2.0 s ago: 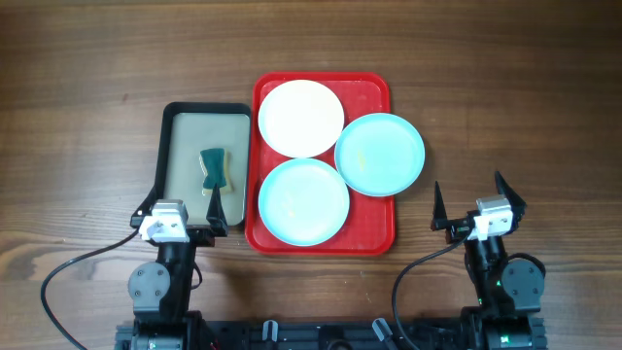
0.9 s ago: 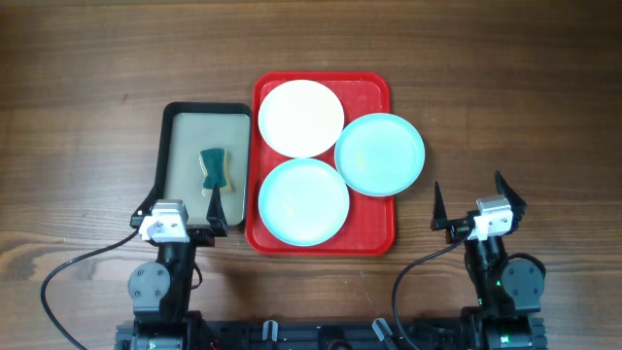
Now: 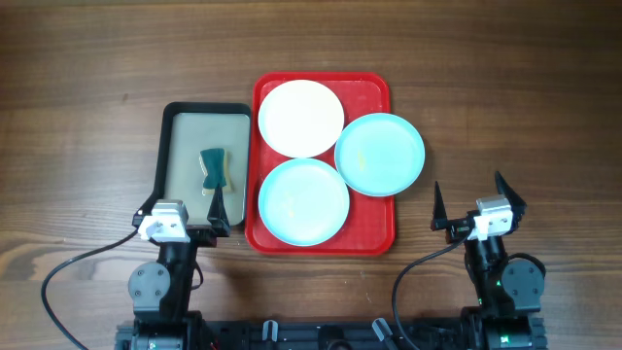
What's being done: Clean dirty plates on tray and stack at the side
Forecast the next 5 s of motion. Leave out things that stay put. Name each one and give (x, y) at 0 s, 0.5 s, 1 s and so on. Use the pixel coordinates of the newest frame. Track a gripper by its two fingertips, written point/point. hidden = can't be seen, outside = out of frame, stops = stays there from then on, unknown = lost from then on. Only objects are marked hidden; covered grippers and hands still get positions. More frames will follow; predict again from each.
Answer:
robot's left gripper: (164, 185)/(216, 186) (152, 172)/(207, 168) (186, 140)/(227, 133) (176, 159)/(210, 148) (179, 157)/(216, 145) (194, 168)/(220, 161) (201, 174)/(220, 169) (210, 173)/(217, 171) (214, 170)/(214, 170) (214, 170)/(214, 170) (208, 173)/(220, 170)

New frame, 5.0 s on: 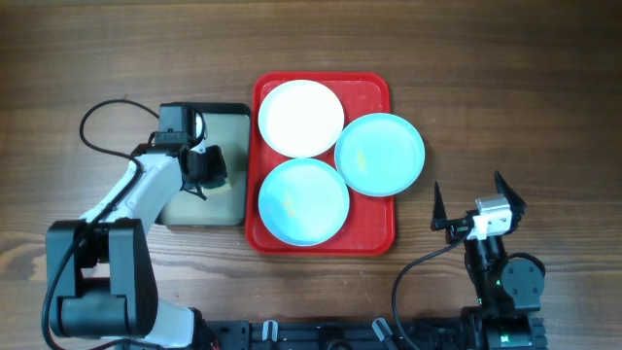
green and yellow sponge: (217, 171) (217, 172) (217, 173) (197, 151) (199, 158) (201, 161) (202, 161) (202, 160) (202, 160) (209, 157) (212, 157)
robot's left gripper: (208, 173)/(220, 170) (207, 173)/(223, 169) (216, 174)/(216, 174) (195, 150)/(195, 150) (197, 160)/(197, 160) (199, 163)/(200, 163) (200, 162)/(200, 162) (200, 162)/(201, 162) (200, 162)/(201, 162) (208, 159)/(208, 159) (213, 158)/(213, 158)
robot's right gripper: (438, 183)/(494, 172) (438, 183)/(494, 172) (438, 183)/(494, 172) (438, 183)/(494, 172) (438, 183)/(494, 172) (438, 183)/(494, 172) (438, 183)/(494, 172) (437, 183)/(493, 172) (436, 184)/(491, 172) (422, 189)/(476, 169) (413, 140)/(460, 124)

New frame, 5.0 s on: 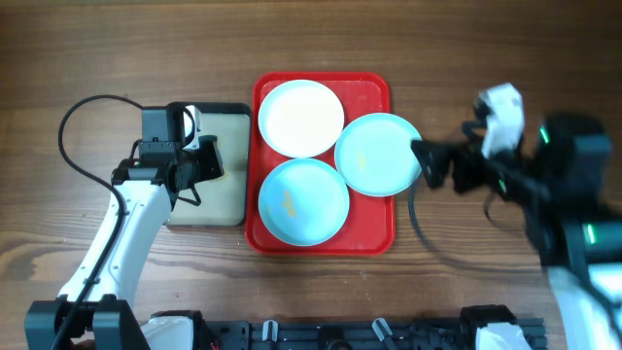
green and yellow sponge: (212, 157) (212, 157) (212, 157) (212, 157) (212, 157) (212, 157) (222, 159) (244, 174) (257, 181) (264, 186) (270, 190)
light blue plate: (303, 201) (303, 201) (303, 201) (302, 203) (302, 207) (304, 205) (308, 203) (296, 198) (292, 193) stops
robot's left gripper: (213, 158)/(213, 158) (213, 158)/(213, 158) (214, 158)/(214, 158) (214, 158)/(214, 158) (214, 159)/(214, 159) (214, 159)/(214, 159) (224, 160)/(224, 160) (242, 174)/(243, 174) (255, 181)/(255, 181) (266, 185)/(266, 185) (267, 192)/(268, 192)
robot's right gripper: (413, 140)/(460, 124) (356, 183)/(368, 182) (338, 201)/(354, 197) (343, 199)/(347, 198) (340, 196)/(349, 194) (346, 194)/(347, 194) (352, 200)/(352, 200) (333, 198)/(334, 198) stops

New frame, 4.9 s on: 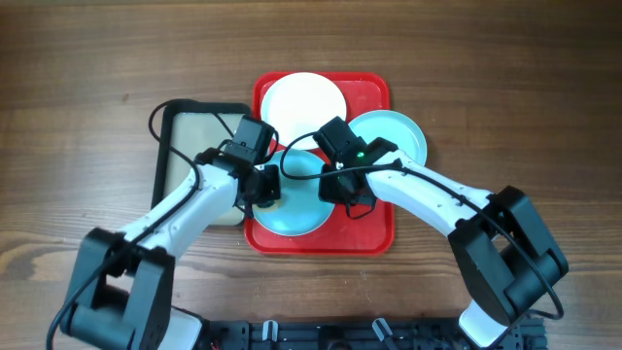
green and yellow sponge: (269, 190) (272, 190) (277, 188) (287, 177) (287, 176) (274, 181) (262, 175) (249, 170) (231, 164) (217, 162) (227, 168)
robot's left gripper: (267, 191)/(267, 191) (273, 190)/(273, 190) (279, 189)/(279, 189) (293, 192)/(293, 192) (278, 176)/(278, 176) (271, 187)/(271, 187) (307, 195)/(308, 195) (263, 171)/(264, 171) (233, 161)/(233, 161) (216, 162)/(216, 162) (234, 172)/(234, 172)
robot's right gripper: (334, 195)/(334, 195) (334, 194)/(335, 194) (333, 194)/(333, 194) (332, 194)/(333, 194) (325, 195)/(325, 195) (325, 196)/(325, 196) (326, 197)/(326, 197) (325, 197)/(325, 197) (317, 196)/(336, 197) (353, 188)/(383, 191) (360, 203)/(388, 204)

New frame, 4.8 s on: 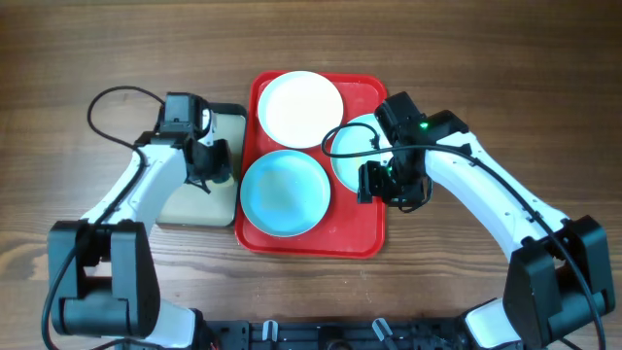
green and yellow sponge: (223, 166) (233, 172) (234, 173) (220, 166) (208, 161) (204, 161) (199, 161) stops
light blue plate: (285, 193) (293, 194) (298, 194) (298, 193) (292, 184) (260, 144) (228, 105) (211, 102) (214, 102) (216, 103) (314, 52)
pale turquoise plate: (375, 156) (382, 153) (386, 151) stops
robot's left gripper: (221, 166)/(221, 166) (241, 179)/(241, 179) (244, 175)/(244, 175) (204, 151)/(204, 151) (210, 161)/(210, 161) (197, 162)/(197, 161) stops
robot's right gripper: (359, 201)/(387, 203) (360, 203)/(389, 205) (342, 186)/(372, 189) (334, 190)/(350, 193) (344, 193)/(344, 193) (326, 133)/(327, 133) (279, 94)/(279, 94) (252, 52)/(252, 52) (222, 54)/(223, 54) (248, 75)/(248, 75) (360, 55)/(360, 55)

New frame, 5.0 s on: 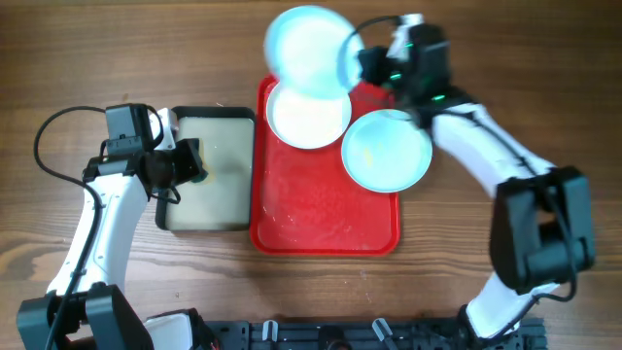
green and yellow sponge: (198, 161) (198, 161) (198, 161) (198, 161) (198, 161) (198, 161) (198, 161) (198, 161) (201, 162) (216, 164) (270, 164)
light blue plate: (314, 52) (369, 78) (425, 104) (446, 115) stops
pale turquoise plate: (387, 151) (387, 151) (387, 151) (386, 151) (366, 174) (339, 203) (335, 203) (330, 197) (322, 190) stops
robot's left gripper: (199, 162)/(199, 162) (199, 162)/(199, 162) (199, 162)/(199, 162) (199, 162)/(199, 162) (199, 161)/(199, 161) (199, 161)/(199, 161) (200, 161)/(200, 161) (200, 161)/(200, 161) (200, 161)/(200, 161) (215, 166)/(215, 166) (274, 160)/(274, 160)
robot's right gripper: (360, 55)/(360, 55) (504, 131)/(505, 132) (479, 132)/(484, 135) (429, 143)/(445, 147) (413, 178)/(413, 179) (365, 176)/(379, 176) (355, 171)/(365, 164) (360, 174)/(360, 174) (363, 193)/(371, 194) (358, 183)/(369, 183) (361, 189)/(369, 189)

